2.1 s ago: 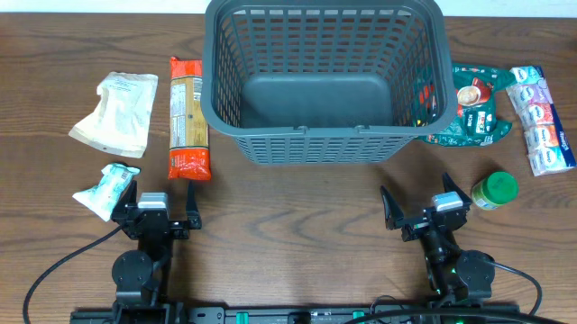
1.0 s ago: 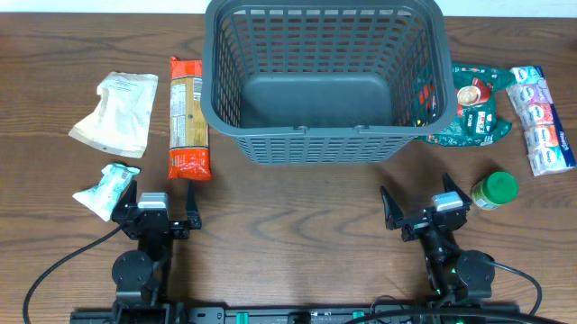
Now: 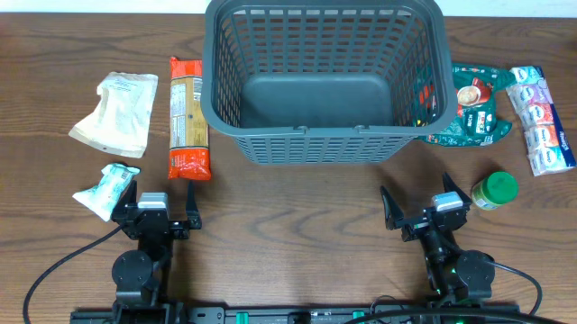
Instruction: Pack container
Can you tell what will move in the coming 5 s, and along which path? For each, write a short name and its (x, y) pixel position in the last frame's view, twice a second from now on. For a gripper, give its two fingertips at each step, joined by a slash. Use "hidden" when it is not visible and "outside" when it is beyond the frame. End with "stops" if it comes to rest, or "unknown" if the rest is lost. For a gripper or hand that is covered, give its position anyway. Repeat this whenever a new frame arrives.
robot's left gripper: (139, 182)/(190, 184) (139, 182)/(190, 184) (139, 182)/(190, 184) (139, 182)/(190, 184) (139, 182)/(189, 184) (128, 134)/(181, 136) (144, 94)/(194, 96) (141, 110)/(190, 107) (155, 133)/(193, 123) (174, 125)/(211, 123) (180, 129)/(218, 129)

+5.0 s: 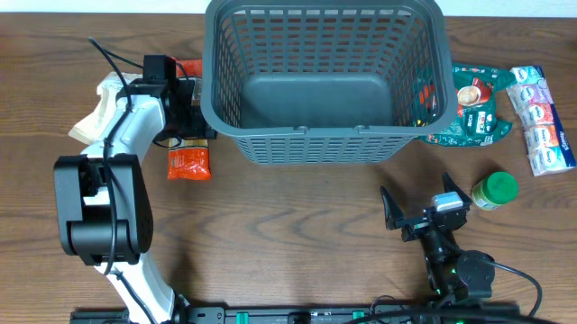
orange spaghetti packet: (189, 119) (189, 119) (189, 119) (189, 119) (189, 119) (189, 119) (189, 119) (189, 117) (183, 128) (127, 73) (162, 31)
robot's left gripper: (180, 129)/(218, 129) (176, 125)/(214, 125) (173, 118)/(211, 119) (172, 102)/(210, 103) (176, 115)/(213, 115) (176, 116)/(213, 116) (176, 117)/(213, 118) (192, 117)/(196, 117) (180, 125)/(185, 125) (102, 42)/(109, 41) outside

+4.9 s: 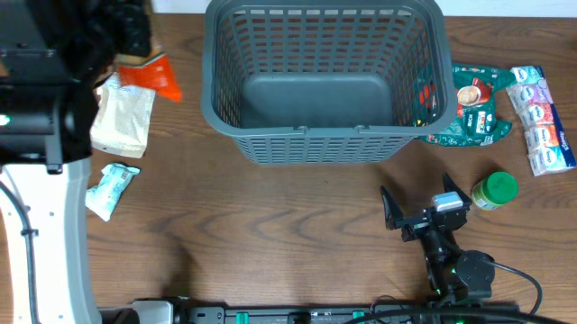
orange spaghetti packet: (135, 31) (269, 29) (335, 77) (325, 94) (320, 122) stops
robot's left gripper: outside outside/(288, 1) (330, 82)/(333, 88) (323, 93)/(325, 98) (319, 69)/(331, 112) outside/(297, 34) (24, 17)/(95, 16) (35, 40)/(94, 49) (78, 81)/(121, 91) (101, 101)/(138, 107) (126, 106)/(129, 106)

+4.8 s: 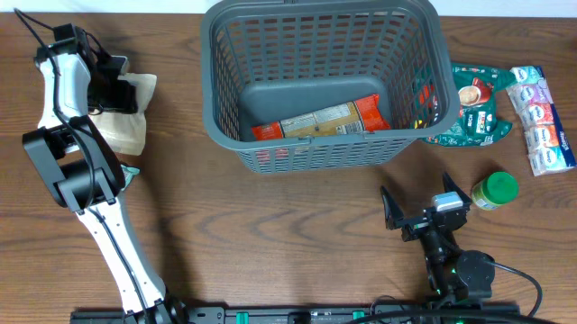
cream plastic pouch: (118, 114) (118, 107) (117, 72) (167, 23) (258, 49) (333, 77) (336, 97) stops
robot's left gripper: (116, 105)/(138, 107) (126, 106)/(130, 107) (87, 47)/(93, 47) outside (317, 16)/(320, 24) (342, 74)/(344, 80) (338, 82)/(350, 116) (323, 16)/(346, 62) (84, 11)/(151, 28) (30, 137)/(85, 106) (97, 197)/(112, 155)

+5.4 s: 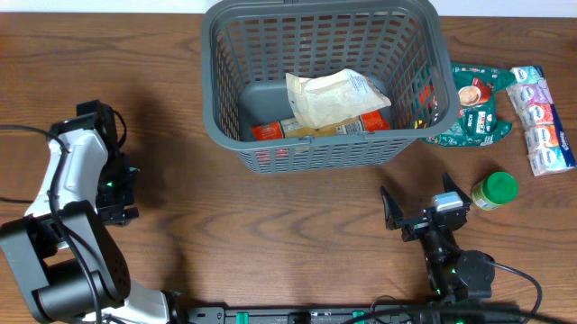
small light-teal packet: (107, 190) (107, 190) (107, 190) (110, 174) (112, 159) (110, 115) (97, 14) (178, 22) (258, 29) (285, 47) (277, 73)
robot's left gripper: (125, 221)/(120, 182) (120, 205)/(101, 168) (116, 207)/(95, 173) (122, 215)/(105, 183) (109, 187)/(108, 184) (101, 103)/(100, 100) outside outside (291, 10)/(294, 12) (291, 47)/(294, 49) (291, 72)/(297, 76)

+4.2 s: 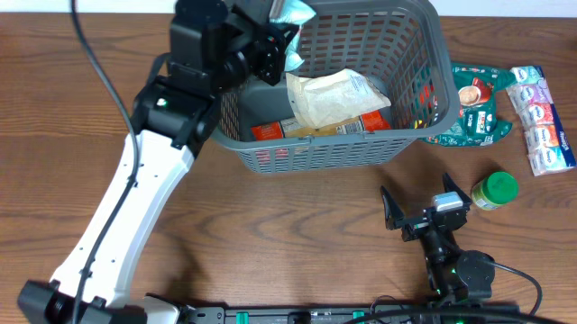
small light-teal packet: (290, 32) (282, 58) (274, 83) (270, 93) stops
robot's left gripper: (291, 25)/(294, 27) (292, 62)/(295, 64) (277, 63)/(313, 83) (256, 5)/(304, 27) (38, 18)/outside (12, 29)/outside (5, 39)/(65, 4) outside/(57, 5) stops
robot's right gripper: (391, 186)/(438, 176) (391, 186)/(438, 176) (391, 186)/(438, 176) (391, 186)/(438, 176) (391, 186)/(438, 176) (391, 186)/(438, 176) (397, 183)/(445, 176) (458, 171)/(510, 189) (528, 141)/outside (574, 65)/outside (563, 70)/outside

